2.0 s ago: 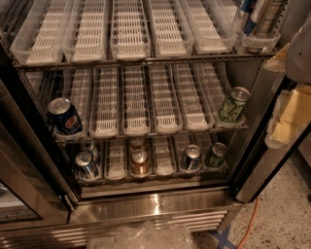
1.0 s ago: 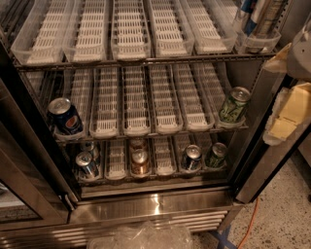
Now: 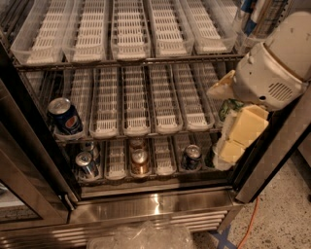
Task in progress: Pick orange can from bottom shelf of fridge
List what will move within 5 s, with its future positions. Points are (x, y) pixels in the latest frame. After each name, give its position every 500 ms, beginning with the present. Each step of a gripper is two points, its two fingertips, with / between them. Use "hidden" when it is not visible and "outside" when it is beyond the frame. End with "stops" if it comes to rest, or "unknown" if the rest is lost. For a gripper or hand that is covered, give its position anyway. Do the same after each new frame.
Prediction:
yellow two-finger gripper: (207, 93)/(218, 167) (208, 99)/(216, 173) (203, 122)/(208, 194) (201, 120)/(208, 193) (193, 132)/(193, 203) (181, 145)/(175, 214) (176, 151)/(166, 220) (161, 162)/(142, 229) (157, 160)/(139, 229) (157, 168)/(132, 234) (158, 163)/(127, 231)

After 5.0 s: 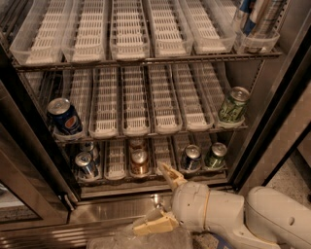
yellow two-finger gripper: (158, 163)/(127, 231) (158, 164)/(126, 229) (155, 167)/(124, 224) (156, 171)/(124, 224) (156, 173)/(125, 223) (156, 176)/(124, 221) (155, 176)/(122, 219) (155, 173)/(117, 211) (155, 171)/(115, 206) (155, 169)/(114, 203) (155, 168)/(114, 201)

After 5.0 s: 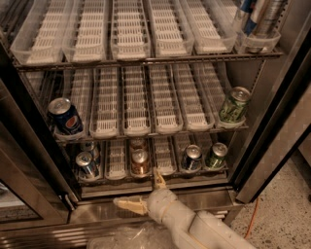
orange can: (139, 162) (139, 162) (139, 162) (139, 162) (139, 162) (139, 162) (139, 162) (138, 162) (138, 162) (140, 163) (141, 169)
orange can: (138, 146) (138, 146) (138, 146) (138, 146) (138, 146) (138, 146) (138, 146) (138, 146) (138, 146) (138, 148) (138, 154)
yellow two-finger gripper: (155, 168)/(114, 201) (156, 166)/(113, 197) (154, 165)/(112, 195) (154, 161)/(111, 189) (155, 156)/(111, 180) (154, 152)/(112, 174) (151, 152)/(117, 170) (147, 151)/(124, 163) (148, 152)/(126, 161) (149, 154)/(128, 163) (151, 159)/(129, 169)

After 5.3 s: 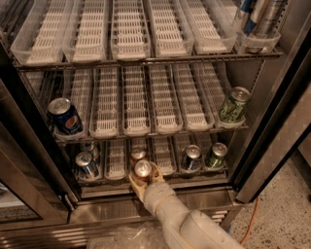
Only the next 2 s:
orange can: (142, 173) (142, 172) (143, 174) (144, 180) (148, 200)
yellow two-finger gripper: (152, 163)/(130, 174) (152, 163)/(130, 173) (152, 164)/(131, 175) (153, 170)/(132, 182) (156, 190)/(135, 204)

